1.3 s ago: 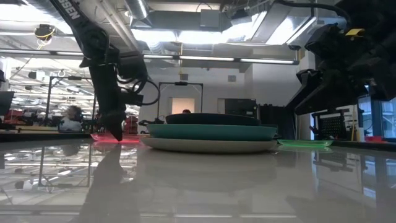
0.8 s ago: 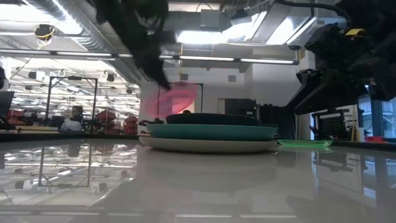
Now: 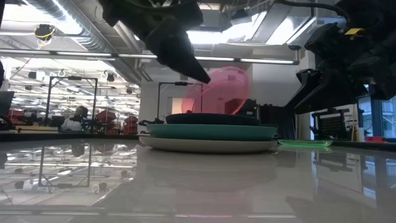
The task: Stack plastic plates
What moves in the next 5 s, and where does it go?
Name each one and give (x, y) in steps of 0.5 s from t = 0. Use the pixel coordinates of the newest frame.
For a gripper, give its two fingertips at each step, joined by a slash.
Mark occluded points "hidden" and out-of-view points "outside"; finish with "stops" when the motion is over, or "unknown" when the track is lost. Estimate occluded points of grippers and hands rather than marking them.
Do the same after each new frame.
translucent blue plate: hidden hidden hidden hidden hidden hidden (191, 97) (200, 105) hidden hidden hidden
robot's left gripper: (209, 79)/(209, 79) (200, 76)/(201, 74) (173, 96)/(178, 95) (162, 135)/(167, 133) (165, 139)/(170, 138) (164, 139)/(164, 139) (168, 110)/(168, 110) (186, 88)/(186, 88) (192, 111)/(194, 111) (197, 79)/(200, 75) (169, 74)/(170, 69)
robot's right gripper: (294, 111)/(286, 109) (294, 111)/(286, 109) (294, 110)/(286, 109) (292, 109)/(284, 107) (292, 109)/(284, 106) (292, 109)/(284, 106) (292, 110)/(284, 107) (292, 110)/(284, 107) (291, 109)/(283, 106) (282, 101)/(282, 95) (281, 114)/(284, 110)

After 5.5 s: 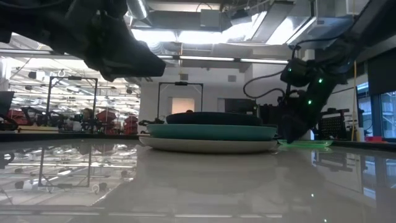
translucent green plate: (305, 143) (301, 142) (261, 119) (245, 113) (229, 108) (217, 103) hidden hidden hidden hidden hidden
robot's left gripper: (163, 71)/(165, 67) (164, 73)/(165, 69) (164, 74)/(165, 69) (163, 74)/(165, 70) (164, 75)/(165, 70) (164, 75)/(166, 70) (165, 75)/(166, 71) (166, 28)/(166, 22) (139, 44)/(138, 39) (116, 42)/(116, 42) (105, 49)/(105, 49)
robot's right gripper: (289, 141)/(293, 139) (290, 146)/(290, 146) (259, 112)/(259, 112) (231, 64)/(231, 64) (228, 95)/(228, 95) (226, 95)/(226, 95) (227, 111)/(225, 111) (244, 49)/(240, 53) (281, 50)/(278, 54) (293, 57)/(290, 60) (295, 69)/(295, 70)

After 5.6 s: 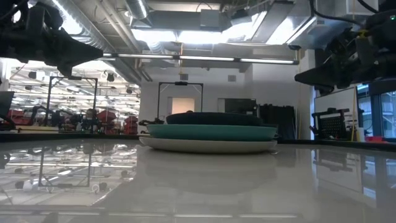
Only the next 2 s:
robot's right gripper: (296, 77)/(296, 77) (300, 91)/(300, 92) (302, 97)/(302, 97) stops

